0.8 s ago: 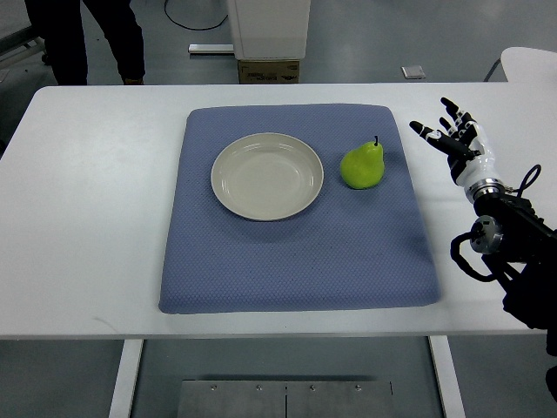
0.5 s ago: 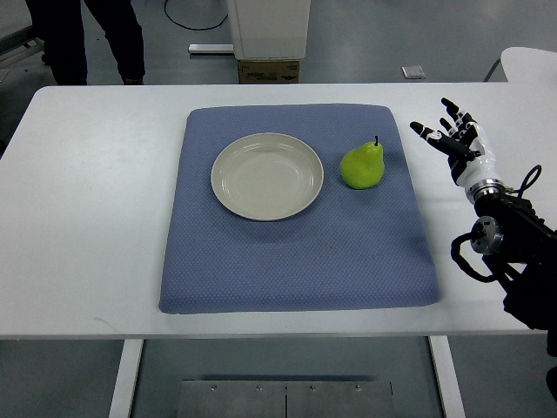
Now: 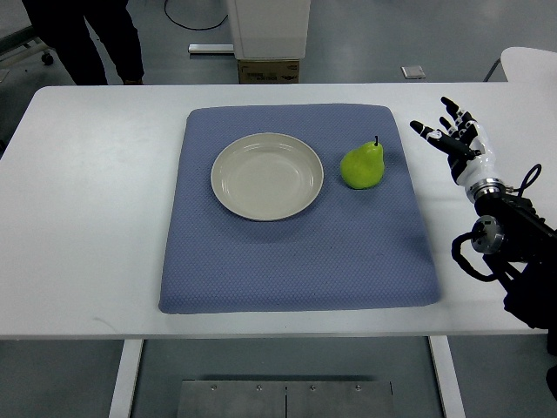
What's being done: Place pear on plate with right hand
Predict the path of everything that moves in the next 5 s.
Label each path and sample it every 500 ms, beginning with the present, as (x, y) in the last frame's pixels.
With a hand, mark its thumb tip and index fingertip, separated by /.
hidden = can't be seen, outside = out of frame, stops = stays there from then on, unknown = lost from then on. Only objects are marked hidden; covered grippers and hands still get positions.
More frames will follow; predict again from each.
green pear: (363, 166) (363, 166) (363, 166) (363, 166) (363, 166) (363, 166) (362, 167) (358, 168) (357, 167) (356, 164) (351, 157)
five-fingered robot hand: (411, 123)/(442, 98) (408, 124)/(440, 98) (412, 122)/(443, 95) (408, 127)/(437, 96) (389, 141)/(414, 103) (370, 155)/(391, 111) (353, 166)/(370, 117) (337, 174)/(352, 124) (333, 182)/(346, 132) (334, 182)/(346, 137) (332, 166)/(343, 129)

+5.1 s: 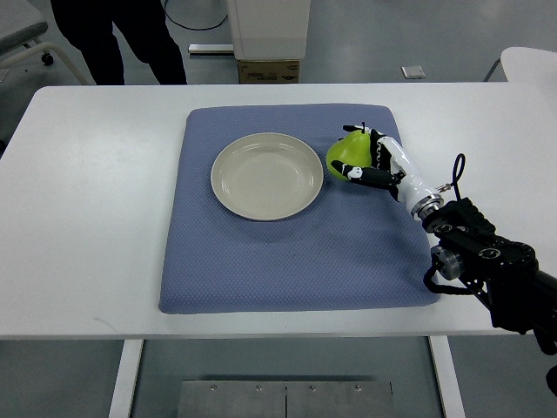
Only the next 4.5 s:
green pear: (350, 156) (329, 150) (307, 145) (290, 143) (291, 160) (292, 177) (293, 184) (293, 181) stops
five-fingered robot hand: (332, 163)/(343, 127) (311, 159)/(319, 121) (290, 156)/(295, 115) (273, 156)/(276, 112) (274, 169)/(277, 122) (275, 182)/(277, 133) (276, 190)/(280, 134) (282, 186)/(287, 131) (314, 173)/(323, 118) (340, 171)/(353, 120)

